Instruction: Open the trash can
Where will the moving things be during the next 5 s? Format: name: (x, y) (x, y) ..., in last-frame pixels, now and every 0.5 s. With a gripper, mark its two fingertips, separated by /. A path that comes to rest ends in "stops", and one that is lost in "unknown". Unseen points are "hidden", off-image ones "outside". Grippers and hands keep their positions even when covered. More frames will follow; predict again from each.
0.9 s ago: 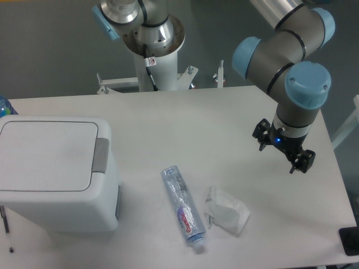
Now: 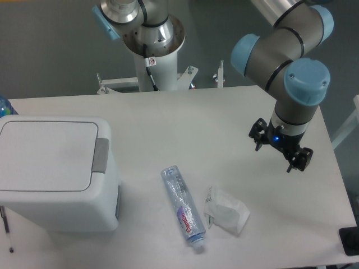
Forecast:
white trash can lid: (47, 156) (47, 156) (47, 156) (47, 156) (47, 156) (47, 156) (47, 156) (47, 156) (36, 147) (12, 141) (7, 142)
gripper: (289, 170)/(260, 150) (283, 169)/(250, 155) (273, 171)/(236, 162) (234, 167)/(194, 161) (195, 164)/(153, 157) (162, 164)/(119, 157) (151, 167)/(107, 161) (146, 168)/(103, 162) stops

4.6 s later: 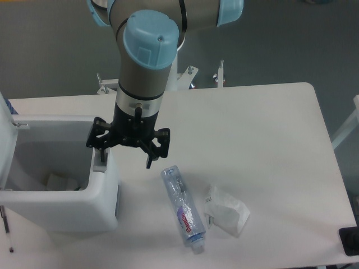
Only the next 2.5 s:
gripper: (146, 166)/(104, 161) (147, 168)/(105, 162) (183, 163)/(141, 161) (214, 165)/(172, 160) (260, 173)/(222, 163) (281, 171)/(247, 155)

